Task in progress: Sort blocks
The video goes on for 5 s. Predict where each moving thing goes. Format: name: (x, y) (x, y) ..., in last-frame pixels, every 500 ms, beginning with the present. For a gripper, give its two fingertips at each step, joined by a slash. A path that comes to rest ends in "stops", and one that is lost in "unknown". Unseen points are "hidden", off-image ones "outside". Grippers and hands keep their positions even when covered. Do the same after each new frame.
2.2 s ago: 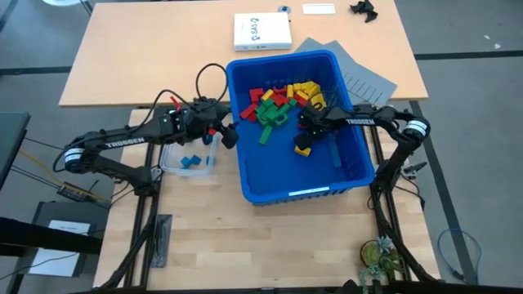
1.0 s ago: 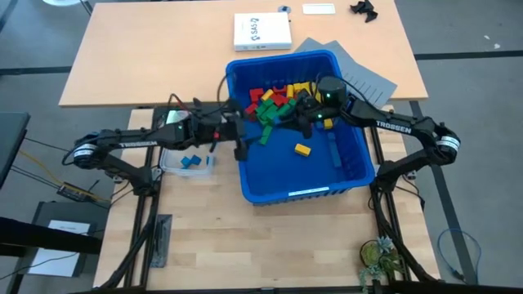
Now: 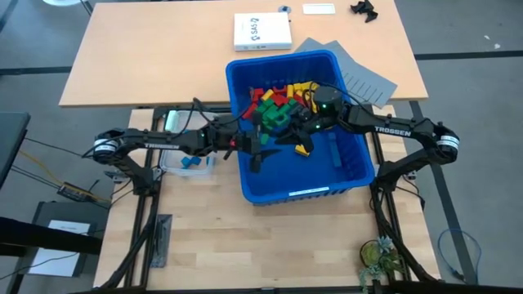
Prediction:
blue block: (276, 137) (273, 138) (266, 123) (236, 137) (206, 152) (201, 154) (200, 153) (200, 153) (200, 153) (200, 153) hidden
blue block: (332, 137) (332, 137) (332, 137) (332, 137) (332, 137) (332, 137) hidden hidden hidden (291, 125) (284, 131)
robot's left gripper: (283, 137)/(282, 153) (285, 140)/(285, 146) (271, 119)/(273, 125) (215, 114)/(219, 118) (191, 122)/(199, 128) (205, 112)/(217, 121) (212, 111)/(223, 121) (212, 111)/(223, 122) (213, 112)/(224, 122) (253, 114)/(259, 129) (280, 130)/(281, 146)
robot's right gripper: (275, 140)/(274, 137) (273, 139)/(272, 133) (289, 113)/(287, 106) (289, 114)/(288, 107) (286, 109)/(289, 100) (303, 120)/(307, 107) (325, 136)/(325, 126) (331, 143)/(330, 134) (327, 136)/(327, 131) (294, 128)/(294, 123) (282, 136)/(280, 131)

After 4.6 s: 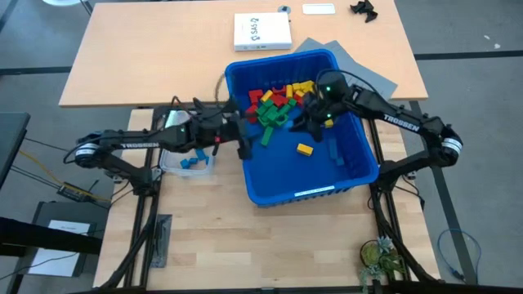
blue block: (291, 125) (283, 133) (280, 139) hidden (209, 137) hidden hidden hidden hidden hidden hidden
robot's left gripper: (262, 116)/(266, 132) (283, 130)/(284, 146) (284, 133)/(286, 141) (246, 118)/(250, 125) (199, 128)/(205, 133) (191, 122)/(208, 134) (192, 120)/(210, 131) stops
robot's right gripper: (290, 129)/(290, 125) (281, 137)/(279, 133) (279, 141)/(276, 133) (290, 112)/(289, 99) (290, 103)/(289, 91) (293, 106)/(296, 93) (308, 117)/(311, 106) (318, 125)/(322, 116) (318, 131)/(321, 122) (310, 138)/(314, 130) (315, 137)/(321, 129)

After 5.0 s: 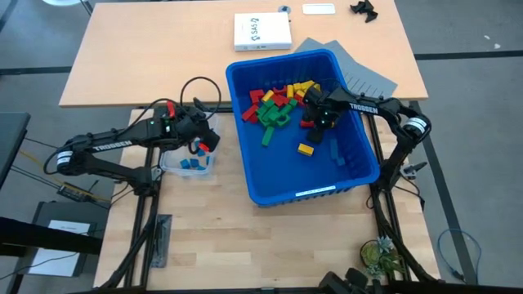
blue block: hidden hidden hidden hidden (269, 122) (266, 120) (264, 122) (261, 121) (253, 114) hidden hidden
robot's left gripper: (196, 118)/(213, 130) (196, 118)/(213, 130) (197, 114)/(214, 127) (212, 112)/(227, 126) (250, 107)/(259, 129) (261, 111)/(267, 135) (272, 114)/(278, 138) (271, 117)/(275, 128) (250, 106)/(256, 115) (237, 110)/(242, 116) (240, 115)/(247, 125)
robot's right gripper: (315, 137)/(321, 129) (315, 142)/(321, 134) (316, 139)/(319, 134) (290, 126)/(293, 122) (268, 126)/(267, 122) (266, 122)/(263, 119) (265, 126)/(262, 122) (263, 127)/(261, 123) (287, 110)/(280, 100) (292, 106)/(288, 95) (304, 121)/(309, 112)

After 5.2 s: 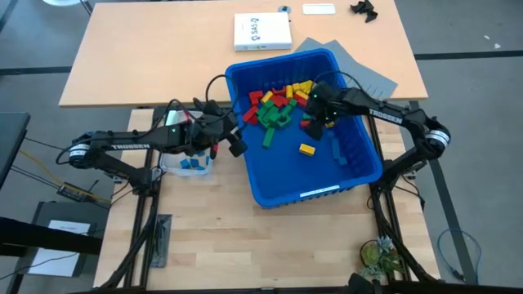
long blue block: (335, 148) (335, 148) (336, 149) (334, 150) (332, 151) (331, 152) (328, 156) stops
red cylinder block: (308, 123) (308, 123) (308, 123) hidden (305, 125) (305, 125) hidden (304, 139) (306, 149) stops
robot's left gripper: (240, 114)/(247, 125) (240, 114)/(247, 125) (238, 116)/(245, 127) (238, 116)/(245, 127) (240, 116)/(247, 127) (242, 119)/(248, 130) (243, 118)/(249, 130) (243, 118)/(249, 130) (243, 118)/(249, 129) (243, 118)/(250, 129) (259, 122)/(262, 136)
robot's right gripper: (311, 126)/(316, 118) (329, 135)/(332, 128) (327, 138)/(328, 135) (313, 133)/(313, 131) (329, 124)/(329, 122) (328, 132)/(328, 131) (305, 131)/(305, 131) (315, 145)/(319, 138) (320, 152)/(325, 143) (318, 142)/(320, 137) (287, 133)/(286, 129)

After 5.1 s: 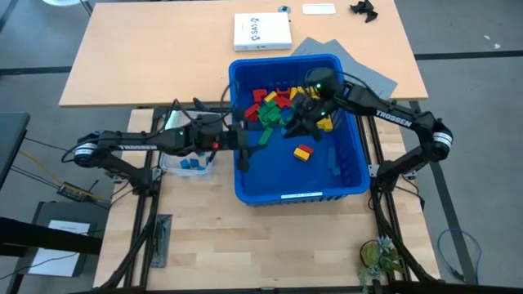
small blue block: (284, 131) (280, 138) (276, 144) (274, 144) (273, 141) (273, 139) hidden hidden (190, 139) stops
robot's left gripper: (267, 130)/(268, 144) (277, 143)/(276, 157) (280, 144)/(279, 158) (283, 145)/(282, 155) (282, 141)/(282, 148) (269, 127)/(271, 133) (217, 125)/(222, 130) (197, 125)/(204, 131) (239, 108)/(246, 121) (255, 116)/(259, 130) (254, 117)/(258, 130)
robot's right gripper: (284, 136)/(282, 132) (275, 152)/(273, 148) (274, 150)/(271, 146) (272, 151)/(269, 147) (272, 147)/(268, 141) (289, 118)/(286, 111) (297, 93)/(299, 86) (295, 109)/(297, 100) (312, 135)/(314, 124) (328, 152)/(328, 142) (331, 159)/(331, 151)

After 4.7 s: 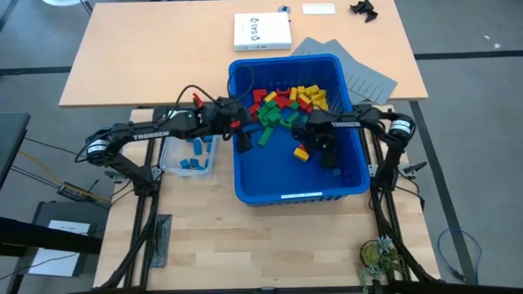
long blue block: (332, 158) hidden (317, 136) (315, 137) hidden hidden (291, 159) (288, 157) (270, 157) (226, 159) (200, 160)
red cylinder block: (306, 149) (294, 146) (289, 152) (289, 152) (289, 152) hidden hidden hidden (289, 152) stops
robot's left gripper: (254, 117)/(258, 130) (254, 117)/(258, 130) (254, 116)/(259, 130) (254, 116)/(259, 130) (255, 116)/(259, 129) (274, 131)/(273, 146) (288, 151)/(285, 166) (290, 159)/(289, 165) (270, 143)/(270, 147) (207, 125)/(210, 128) (187, 129)/(196, 137)
robot's right gripper: (334, 157)/(334, 148) (315, 149)/(316, 141) (304, 137)/(309, 127) (304, 147)/(311, 138) (304, 140)/(307, 135) (292, 145)/(291, 141) (288, 161)/(286, 158) (286, 163)/(283, 158) (298, 133)/(295, 124) (303, 120)/(304, 110) (299, 123)/(300, 111)

